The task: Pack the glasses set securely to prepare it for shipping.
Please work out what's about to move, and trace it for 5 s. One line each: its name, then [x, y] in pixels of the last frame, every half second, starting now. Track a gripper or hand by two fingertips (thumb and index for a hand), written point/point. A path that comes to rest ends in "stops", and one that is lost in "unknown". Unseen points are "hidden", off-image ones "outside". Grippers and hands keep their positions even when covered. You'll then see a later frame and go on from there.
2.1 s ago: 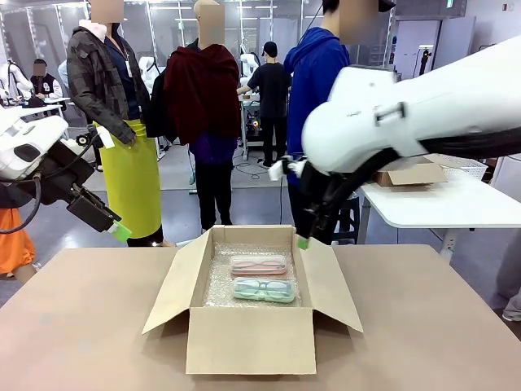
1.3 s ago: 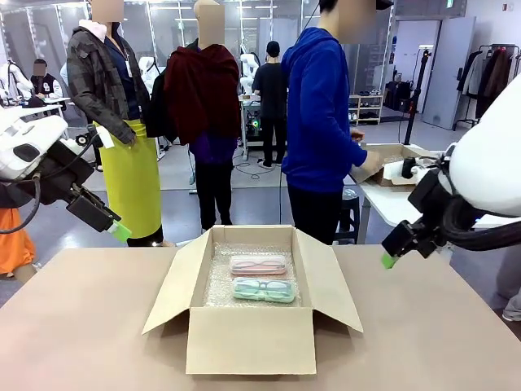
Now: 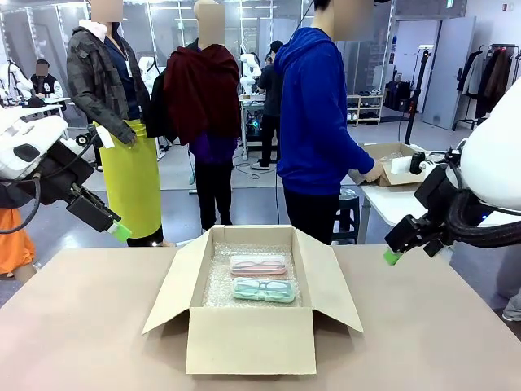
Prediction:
robot's left gripper: [129, 239]/[121, 222] [129, 239]/[121, 222] [129, 239]/[121, 222] [133, 232]/[120, 227] [128, 237]/[117, 249] [137, 263]/[129, 279] [146, 281]/[137, 299] [144, 279]/[135, 297] [155, 278]/[145, 296] [167, 283]/[156, 300] [176, 290]/[173, 296]

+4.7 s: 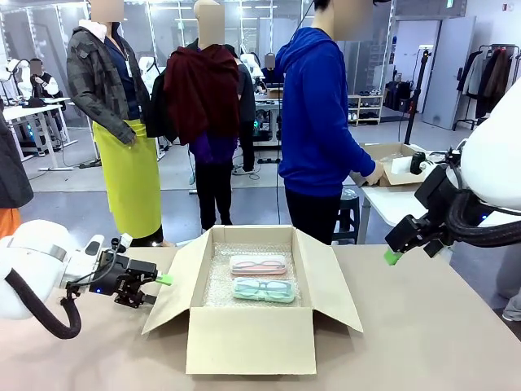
cardboard box with glasses cases: [252, 295] [254, 295] [256, 295] [252, 296] [222, 299] [191, 303] [152, 305] [104, 299] [94, 298] stops
cardboard box with only bubble wrap: [393, 165] [393, 165] [393, 165] [393, 165] [393, 165] [393, 165] [393, 165] [391, 161] [395, 141] [387, 133] [395, 134]
pink glasses case: [258, 265] [260, 264] [262, 264] [259, 265] [237, 268] [216, 271] [186, 273] [139, 269] [128, 269] stops
mint green glasses case: [264, 290] [266, 290] [269, 289] [266, 290] [240, 294] [214, 298] [180, 300] [129, 296] [118, 295] stops
hand on the left: [383, 167]/[380, 178] [383, 167]/[380, 178] [383, 167]/[380, 178] [383, 167]/[380, 178] [383, 167]/[380, 177] [383, 166]/[380, 177] [383, 166]/[380, 176] [383, 160]/[380, 171] [382, 143]/[378, 154] [364, 135]/[360, 147] [297, 180]/[300, 192]
hand on the right: outside outside outside outside outside outside outside outside [392, 112]/[394, 116] [391, 114]/[396, 116] [379, 120]/[388, 126]
robot's left gripper: [173, 284]/[161, 303] [171, 284]/[168, 293] [169, 281]/[168, 285] [170, 279]/[170, 281] [170, 279]/[169, 281] [143, 280]/[142, 282] [65, 277]/[65, 279] [6, 267]/[6, 268] outside outside outside

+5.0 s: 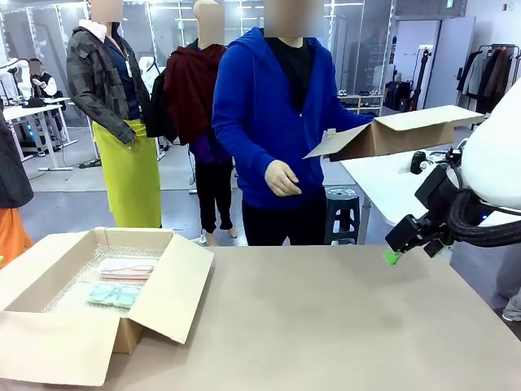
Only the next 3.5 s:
cardboard box with only bubble wrap: [395, 134] [343, 174] [297, 215] [267, 270] [256, 296] stops
hand on the left: [297, 180]/[300, 192] [284, 170]/[277, 182] [261, 173]/[250, 183] [238, 206]/[225, 215] [232, 224]/[218, 233] [224, 221]/[210, 233] [216, 226]/[205, 234] [274, 226]/[266, 234]
hand on the right: [379, 120]/[388, 126] [350, 151]/[358, 157] [321, 182]/[330, 185] [309, 217]/[317, 219] [307, 234]/[314, 237] [310, 229]/[314, 237] [323, 223]/[325, 229] [333, 210]/[334, 215]
robot's left gripper: outside outside [34, 242]/[41, 230] [67, 275]/[70, 253] stops

